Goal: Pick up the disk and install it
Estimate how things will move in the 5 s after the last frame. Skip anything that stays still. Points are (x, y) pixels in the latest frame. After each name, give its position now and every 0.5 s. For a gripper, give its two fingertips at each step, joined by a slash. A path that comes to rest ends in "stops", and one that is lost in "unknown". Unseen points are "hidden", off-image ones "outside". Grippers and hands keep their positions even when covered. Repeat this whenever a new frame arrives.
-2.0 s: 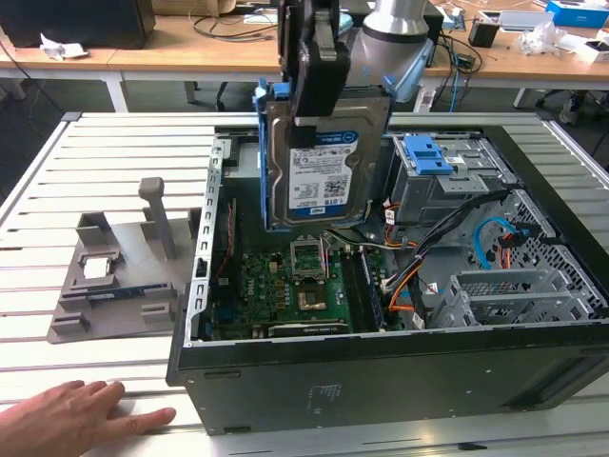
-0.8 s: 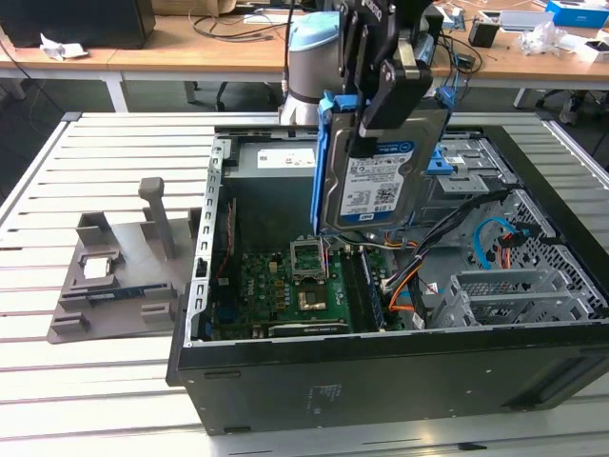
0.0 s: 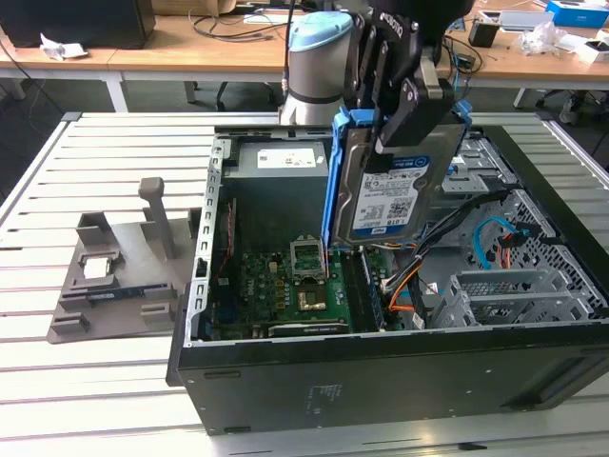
hard drive in blue caddy: (391, 179) (394, 187) (395, 191) (400, 179) (403, 172) (405, 173) (408, 178) (411, 183) (415, 189) (418, 198) (422, 206)
gripper: (376, 151)/(386, 170) (378, 160)/(388, 180) (380, 163)/(389, 184) (383, 151)/(392, 171) (386, 137)/(396, 157) (387, 138)/(397, 158) (390, 146)/(400, 167) (393, 152)/(403, 174) (395, 158)/(406, 181) (398, 165)/(410, 189) (401, 172)/(413, 197)

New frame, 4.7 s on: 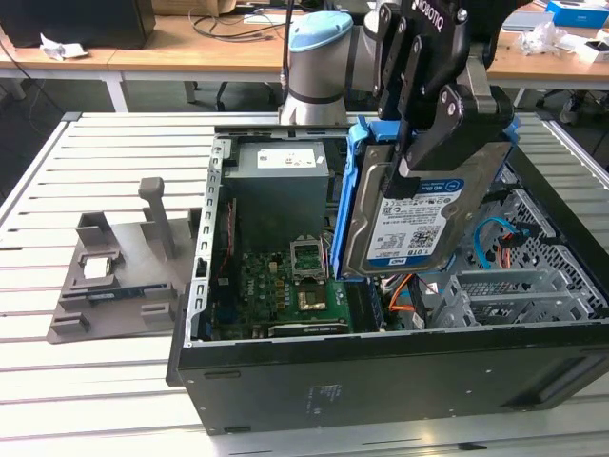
hard drive in blue caddy: (420, 202) (424, 209) (433, 216) (446, 223) (458, 222) (469, 222) (484, 222) (505, 223) (529, 219) (546, 215) (558, 219)
gripper: (400, 169)/(411, 193) (403, 175)/(414, 200) (407, 186)/(419, 212) (417, 189)/(430, 216) (436, 191)/(451, 218) (448, 191)/(463, 218) (460, 191)/(476, 218) (491, 192)/(508, 219) (517, 191)/(536, 217) (535, 184)/(553, 210) (552, 189)/(570, 215)

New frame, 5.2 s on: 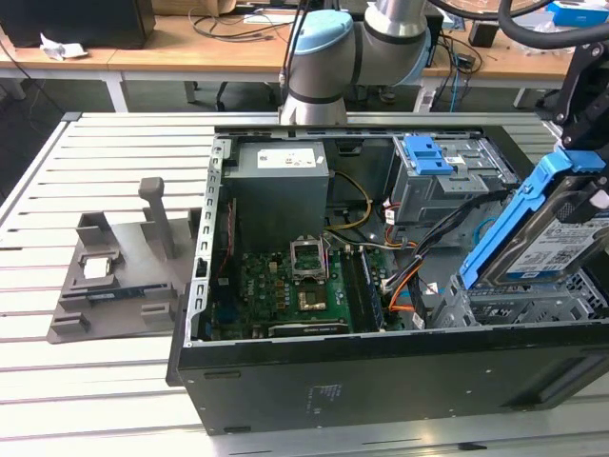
hard drive in blue caddy: (563, 221) (566, 220) (567, 220) (567, 221) (567, 222) (567, 223) (564, 221) (560, 226) (555, 232) (548, 239) (542, 245)
gripper: (557, 190)/(576, 215) (562, 189)/(581, 215) (562, 190)/(581, 215) (564, 191)/(582, 216) (559, 188)/(576, 213) (561, 193)/(579, 217) (557, 191)/(575, 215) (554, 193)/(571, 217) (546, 203)/(562, 227) (540, 211)/(555, 235) (531, 220)/(545, 243)

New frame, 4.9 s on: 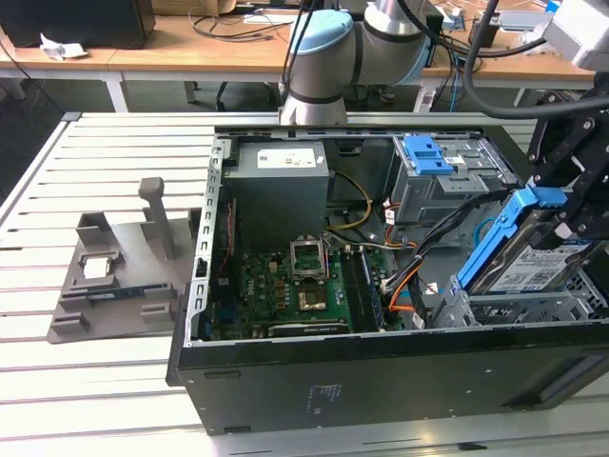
hard drive in blue caddy: (543, 244) (539, 249) (535, 253) (532, 256) (512, 283) (504, 294) stops
gripper: (532, 218)/(547, 242) (526, 224)/(541, 248) (522, 230)/(535, 253) (520, 233)/(533, 256) (518, 230)/(535, 260) (520, 233)/(533, 257) (525, 244)/(527, 246) (526, 245)/(526, 245) (538, 235)/(539, 236) (544, 222)/(544, 222) (536, 214)/(536, 214)

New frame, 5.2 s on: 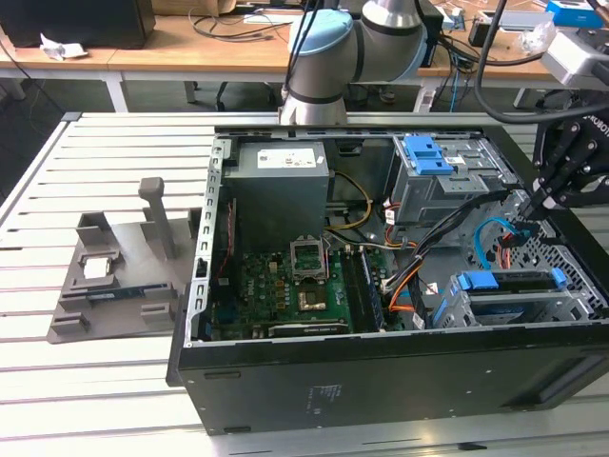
black power connector with colored wires: (513, 241) (513, 241) (513, 241) (513, 241) (513, 241) (513, 241) (513, 241) (513, 241) (514, 240) (519, 245) (526, 252)
gripper: (536, 214)/(536, 214) (536, 214)/(536, 215) (531, 208)/(540, 221) (531, 211)/(541, 224) (530, 217)/(540, 229) (529, 223)/(539, 235) (529, 225)/(539, 237) (531, 227)/(537, 235) (532, 229)/(536, 233) (539, 240)/(543, 244) (543, 249)/(547, 254)

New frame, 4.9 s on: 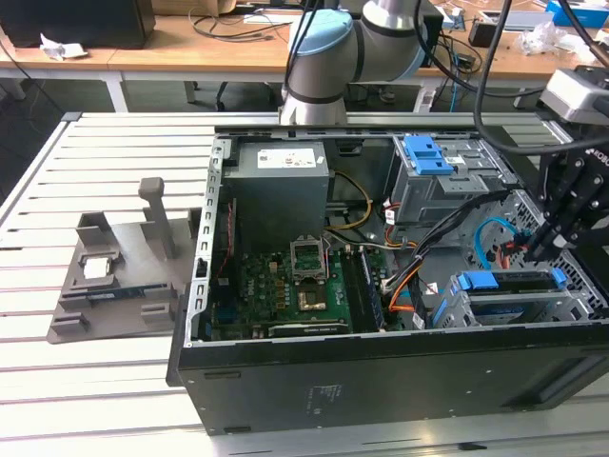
black power connector with colored wires: (524, 250) (532, 260) (531, 264) (529, 267) stops
gripper: (543, 248)/(547, 253) (544, 255)/(548, 260) (543, 257)/(546, 262) (540, 259)/(544, 264) (538, 263)/(542, 268) (536, 266)/(539, 271) (535, 267)/(538, 272) (533, 264)/(540, 274) (540, 254)/(547, 265) (560, 236)/(560, 236) (561, 234)/(561, 234)

